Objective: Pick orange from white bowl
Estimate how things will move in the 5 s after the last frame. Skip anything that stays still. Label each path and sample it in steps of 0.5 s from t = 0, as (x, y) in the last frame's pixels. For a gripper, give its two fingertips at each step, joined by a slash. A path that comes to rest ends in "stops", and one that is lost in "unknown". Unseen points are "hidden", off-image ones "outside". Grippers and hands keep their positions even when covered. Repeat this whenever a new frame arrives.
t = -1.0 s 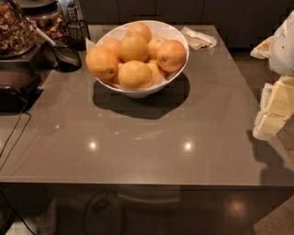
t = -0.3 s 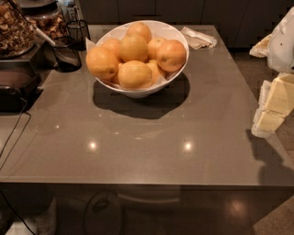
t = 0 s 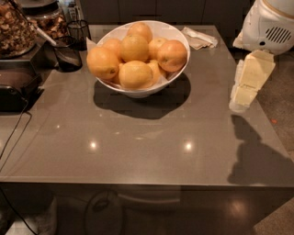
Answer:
robot gripper: (237, 110)/(234, 45) (232, 105)/(231, 39) (221, 95)/(223, 33) (209, 80)/(213, 24) (200, 73)/(207, 20) (193, 69)/(201, 21) (187, 66)/(197, 22) (179, 64)/(188, 24) (172, 64)/(182, 26) (169, 64)/(178, 30) (168, 65)/(176, 34)

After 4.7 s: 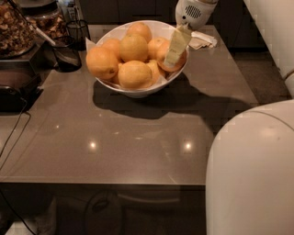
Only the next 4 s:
orange: (171, 56) (171, 56) (171, 56) (172, 55) (174, 53) (176, 50) (176, 49) (179, 48) (185, 48)
robot gripper: (169, 65)/(177, 31) (168, 66)/(176, 35) (168, 67)/(174, 39) (168, 67)/(173, 41) (171, 65)/(175, 39) (173, 63)/(177, 37) (174, 63)/(177, 36) (176, 63)/(179, 36) (182, 65)/(185, 36)

